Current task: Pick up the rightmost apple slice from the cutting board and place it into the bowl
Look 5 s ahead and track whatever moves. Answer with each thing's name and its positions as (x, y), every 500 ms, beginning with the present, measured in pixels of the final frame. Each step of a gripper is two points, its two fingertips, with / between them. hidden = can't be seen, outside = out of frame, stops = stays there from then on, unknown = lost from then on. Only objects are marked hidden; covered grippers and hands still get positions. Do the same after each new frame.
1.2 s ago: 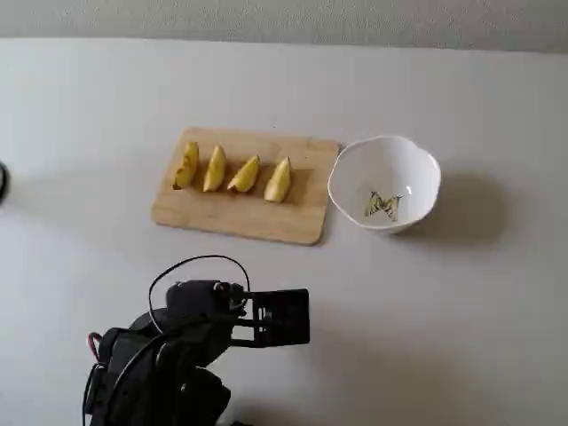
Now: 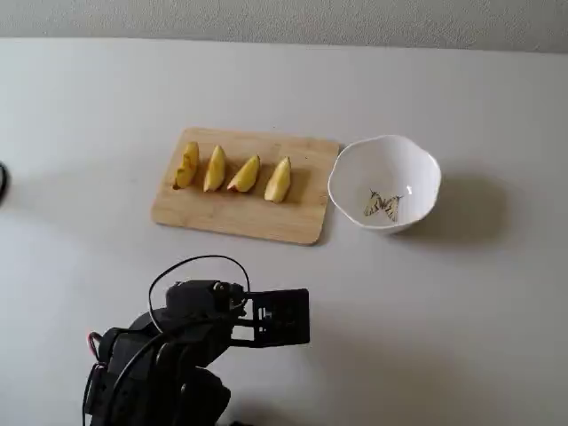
apple slice with red peel: (279, 180) (279, 180) (279, 180) (279, 180) (279, 180) (279, 180) (282, 180) (287, 166) (345, 141) (379, 164) (375, 197)
black robot gripper: (234, 288)/(240, 295) (228, 275)/(234, 282) (222, 263)/(229, 270) (232, 213)/(246, 225) (252, 170)/(276, 186) (269, 176)/(296, 190) (273, 177)/(296, 191) (277, 162)/(298, 173) (336, 136)/(356, 149) (374, 143)/(398, 161) (375, 162)/(402, 181)

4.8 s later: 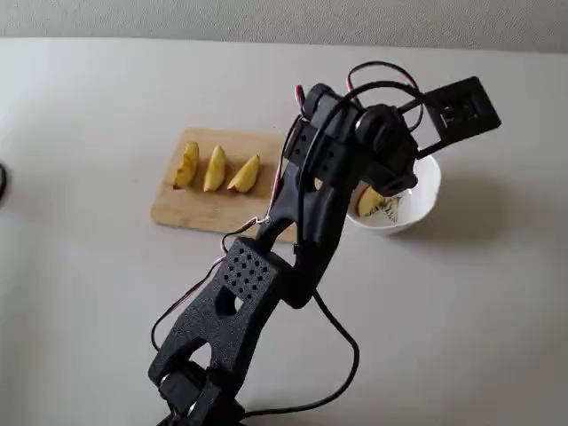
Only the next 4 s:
black robot gripper: (375, 162)/(402, 181) outside (62, 170)/(87, 192) (202, 247)/(212, 252) (228, 280)/(235, 287) (233, 287)/(240, 294) stops

